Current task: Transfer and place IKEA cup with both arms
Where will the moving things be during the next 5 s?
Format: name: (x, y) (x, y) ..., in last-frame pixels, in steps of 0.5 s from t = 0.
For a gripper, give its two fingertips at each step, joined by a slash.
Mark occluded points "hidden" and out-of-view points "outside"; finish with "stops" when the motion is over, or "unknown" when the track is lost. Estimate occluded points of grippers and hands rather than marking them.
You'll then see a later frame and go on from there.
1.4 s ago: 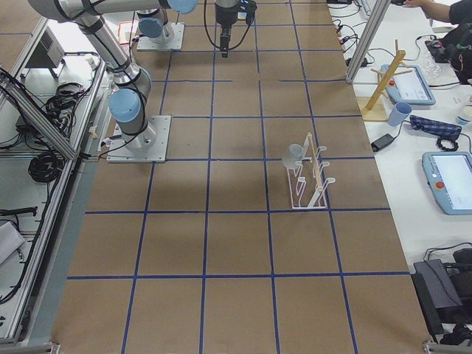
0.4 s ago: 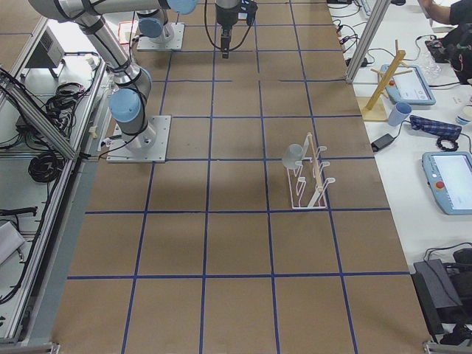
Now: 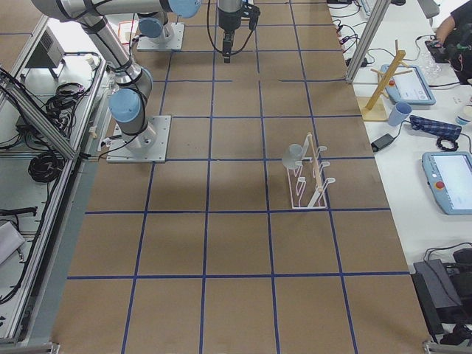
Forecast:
robot's right gripper: (230, 47)/(227, 63) (241, 59)/(237, 75) (254, 81)/(253, 99) (270, 105)/(273, 122) (279, 122)/(285, 139) (286, 134)/(293, 152) (289, 140)/(296, 158) (289, 142)/(297, 160) (290, 143)/(297, 160) stops

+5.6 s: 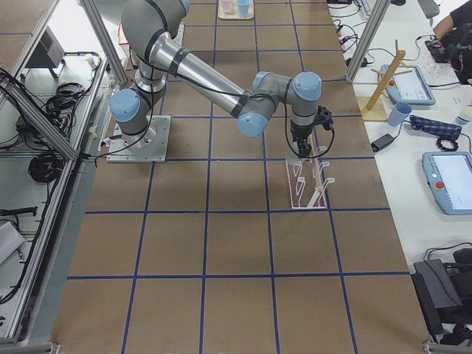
pale grey plastic cup: (296, 153) (295, 146) (294, 140) hidden hidden hidden (269, 17) (265, 10) hidden hidden hidden
robot's right gripper: (296, 145)/(302, 158) (295, 138)/(301, 151) (293, 124)/(299, 137) (282, 79)/(286, 95) (278, 36)/(279, 55) (275, 24)/(275, 42) (271, 18)/(269, 35) (267, 10)/(264, 26) (262, 4)/(259, 21) outside/(255, 15) outside/(252, 9)

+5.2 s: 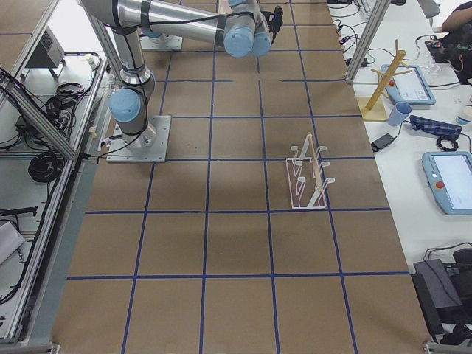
robot's left gripper: outside outside outside outside outside (250, 9)/(250, 9) outside/(254, 0) outside outside outside outside
robot's right gripper: outside/(251, 8) outside/(251, 7) outside/(251, 7) outside/(252, 9) outside/(253, 11) (258, 2)/(253, 26) (249, 19)/(246, 44) (240, 45)/(236, 66) (240, 52)/(234, 68) stops

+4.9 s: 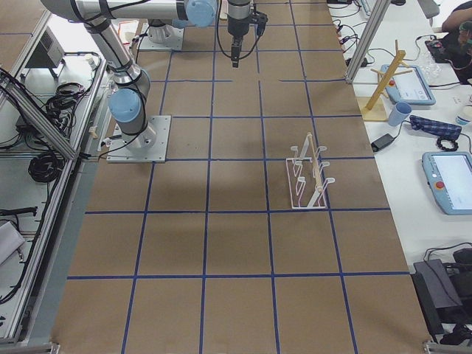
robot's right gripper: (239, 53)/(236, 67) (239, 50)/(236, 65) (238, 50)/(234, 65) (237, 50)/(234, 65) (236, 49)/(233, 64) (236, 49)/(233, 64) (235, 48)/(232, 63) (232, 47)/(230, 62) stops

